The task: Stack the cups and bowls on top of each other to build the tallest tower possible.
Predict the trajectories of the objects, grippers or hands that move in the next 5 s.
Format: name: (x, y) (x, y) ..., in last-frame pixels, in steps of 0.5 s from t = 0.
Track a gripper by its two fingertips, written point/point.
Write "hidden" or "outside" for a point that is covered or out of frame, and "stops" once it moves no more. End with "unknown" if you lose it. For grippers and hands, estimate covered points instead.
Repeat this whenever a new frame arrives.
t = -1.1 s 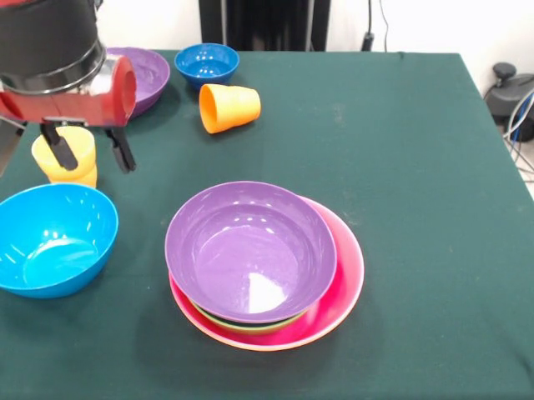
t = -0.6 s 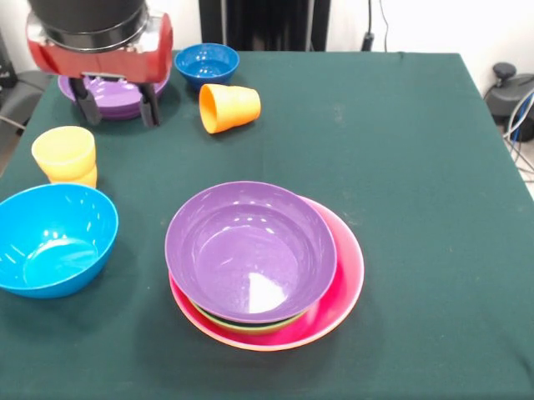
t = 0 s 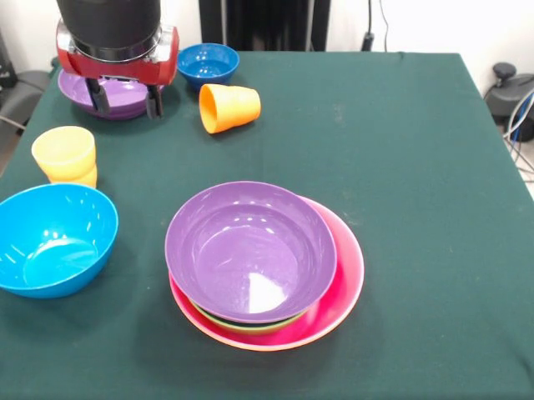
gripper: (152, 117)/(114, 113) (127, 110)/(90, 105) (119, 113)/(83, 108) (119, 117)/(84, 112) (125, 126)/(92, 121) (116, 126)/(83, 122) (119, 128)/(86, 124) (119, 147)/(85, 143) (132, 174)/(100, 171) (139, 173)/(108, 170) (130, 160)/(98, 156)

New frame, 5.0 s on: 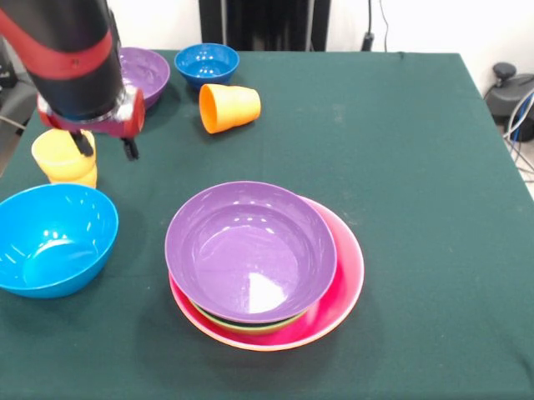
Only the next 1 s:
gripper: (130, 160)/(98, 156) (121, 118)/(86, 115) (115, 113)/(80, 109)

